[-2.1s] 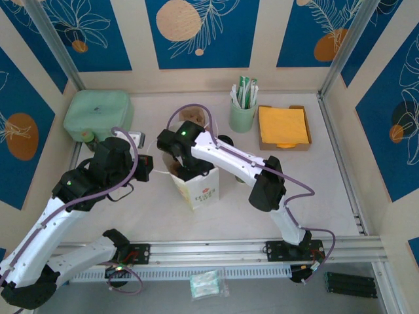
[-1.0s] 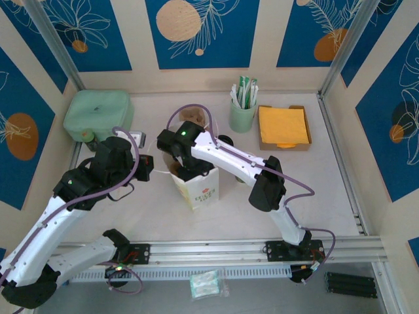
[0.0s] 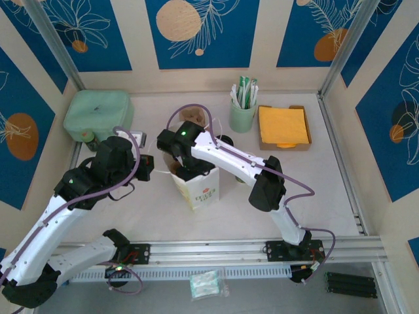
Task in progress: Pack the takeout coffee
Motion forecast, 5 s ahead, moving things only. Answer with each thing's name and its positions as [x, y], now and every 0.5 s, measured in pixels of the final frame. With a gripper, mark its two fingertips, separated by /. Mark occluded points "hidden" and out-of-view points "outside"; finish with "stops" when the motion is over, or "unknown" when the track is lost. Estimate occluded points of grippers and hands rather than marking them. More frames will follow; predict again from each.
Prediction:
robot's left gripper: [151, 159]/[152, 159] [151, 159]/[152, 159] [151, 159]/[152, 159] [151, 159]/[152, 159] [151, 159]/[152, 159] [151, 159]/[152, 159] [151, 159]/[152, 159] [151, 159]/[152, 159] [151, 159]/[152, 159] [153, 154]/[154, 154] [157, 151]/[158, 151]
robot's right gripper: [193, 186]/[207, 174] [193, 186]/[208, 173] [192, 185]/[208, 172] [190, 183]/[207, 168] [188, 182]/[208, 166] [188, 182]/[208, 166] [188, 181]/[207, 165] [186, 179]/[206, 163] [184, 175]/[204, 160] [186, 176]/[207, 161] [190, 178]/[210, 163]

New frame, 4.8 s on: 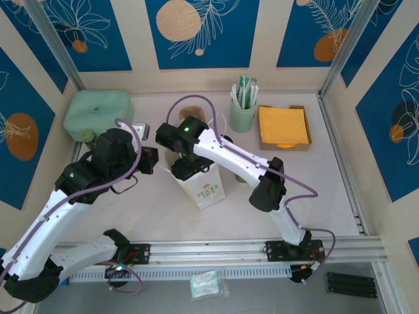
robot's left gripper: [156, 151]/[156, 151] [159, 149]/[159, 149] [162, 149]/[163, 149] [162, 155]/[162, 155] [162, 155]/[162, 155] [161, 154]/[162, 154] [160, 154]/[161, 154] [160, 154]/[161, 154] [160, 152]/[161, 152] [152, 146]/[162, 147] [148, 133]/[167, 135]
robot's right gripper: [189, 178]/[209, 163] [193, 174]/[214, 160] [191, 171]/[214, 160] [190, 171]/[213, 162] [187, 163]/[211, 154] [185, 163]/[209, 153] [187, 165]/[210, 155] [186, 170]/[209, 159] [187, 167]/[211, 156] [186, 160]/[210, 150] [190, 140]/[215, 133]

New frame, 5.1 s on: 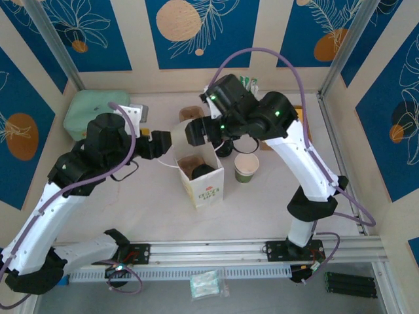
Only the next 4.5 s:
white wrapped straw: hidden hidden [238, 103] [238, 103] [238, 103] [238, 103] [238, 103] [238, 99] [240, 89] [234, 80]
robot's left gripper: [149, 131]/[169, 133] [160, 111]/[187, 115] [173, 95]/[199, 99] [176, 87]/[202, 90] [181, 87]/[206, 90] [183, 86]/[208, 89] [184, 87]/[208, 89] [184, 87]/[208, 89] [183, 89]/[207, 91] [166, 98]/[191, 102]
robot's right gripper: [193, 135]/[217, 129] [218, 106]/[242, 107] [250, 90]/[267, 97] [240, 90]/[250, 95] [232, 85]/[243, 90] [232, 87]/[240, 90] [235, 89]/[235, 89] [238, 86]/[238, 86] [245, 69]/[245, 69] [247, 59]/[247, 59]

